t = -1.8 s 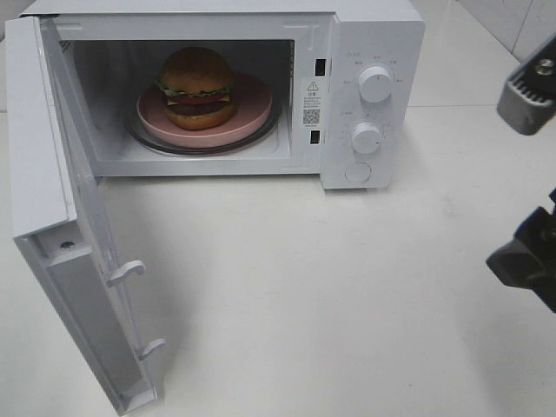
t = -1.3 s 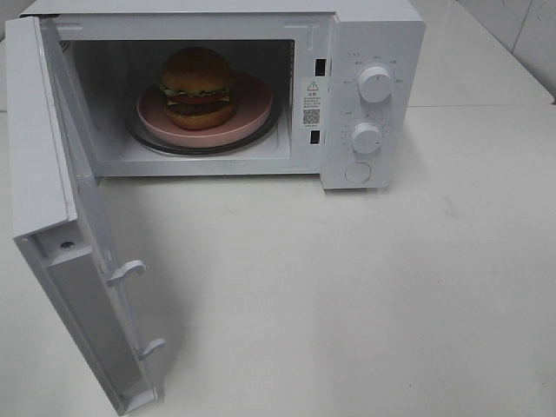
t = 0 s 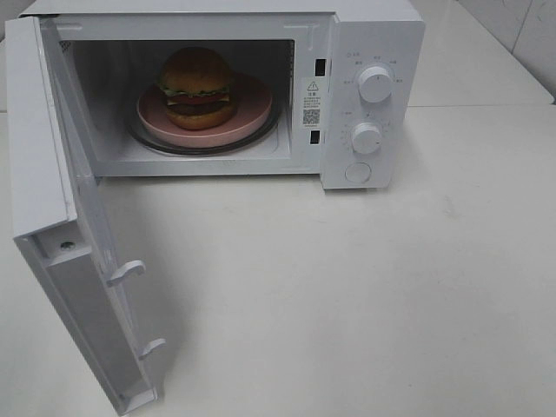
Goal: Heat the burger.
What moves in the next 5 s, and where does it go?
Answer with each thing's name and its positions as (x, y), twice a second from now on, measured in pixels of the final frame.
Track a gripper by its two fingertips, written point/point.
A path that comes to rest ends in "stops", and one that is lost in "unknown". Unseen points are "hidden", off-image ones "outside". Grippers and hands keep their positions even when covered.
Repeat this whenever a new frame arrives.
white microwave door: (71, 200) (71, 200) (71, 200) (71, 200) (71, 200) (71, 200) (71, 200) (71, 200) (71, 200) (71, 200) (106, 184)

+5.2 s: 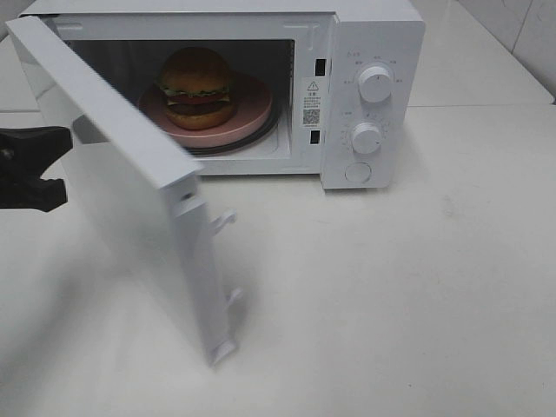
white microwave door: (129, 174) (183, 116) (183, 119) (182, 121) (185, 113) (186, 107) stops
left gripper: (65, 134)/(70, 140) (128, 128)/(132, 135) (180, 126)/(185, 131) (229, 114)/(235, 119) (259, 82)/(264, 86) (286, 73)/(292, 77) (295, 80)/(301, 83) (288, 98)/(295, 102) (218, 150)/(226, 152) (148, 202)/(156, 203) (106, 234)/(114, 233)

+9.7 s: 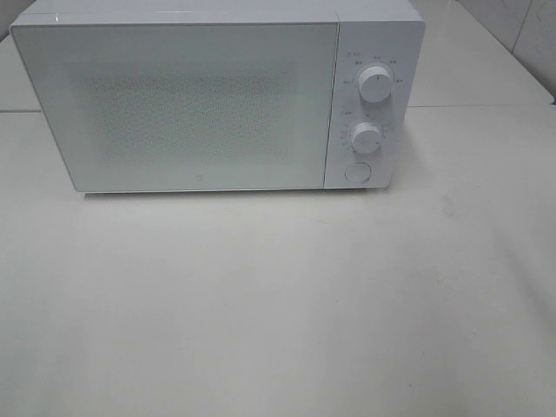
right gripper: outside (488, 76)/(497, 70) (456, 99)/(503, 90) (417, 132)/(488, 119) (384, 169)/(460, 167) (358, 165)/(433, 166) (345, 146)/(412, 147) (338, 133)/(402, 135) (335, 132)/(399, 134) (345, 134)/(388, 135) (351, 135)/(382, 136)

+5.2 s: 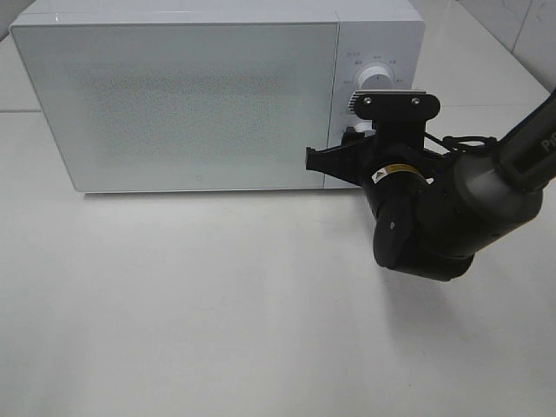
right gripper: (351, 135)/(382, 136) (352, 130)/(381, 142) (361, 123)/(372, 151) (365, 123)/(366, 152) (369, 123)/(361, 152) (368, 123)/(360, 154) (360, 119)/(355, 164) (346, 122)/(350, 177) (313, 151)/(334, 196) (314, 173)/(310, 205) (358, 232)/(372, 239)

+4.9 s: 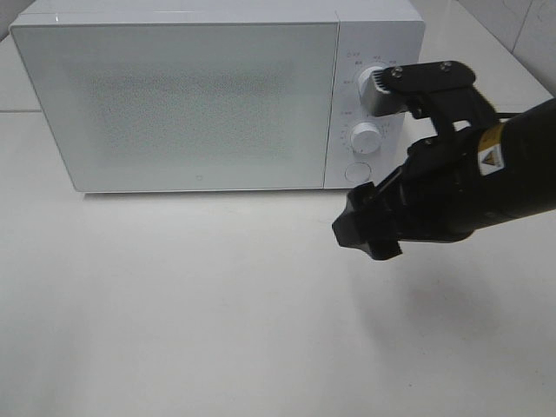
right gripper: (337, 229)/(353, 235) (420, 241)/(430, 253) outside outside outside outside outside outside (520, 89)/(526, 81) (483, 112)/(500, 107) (434, 159)/(486, 157)

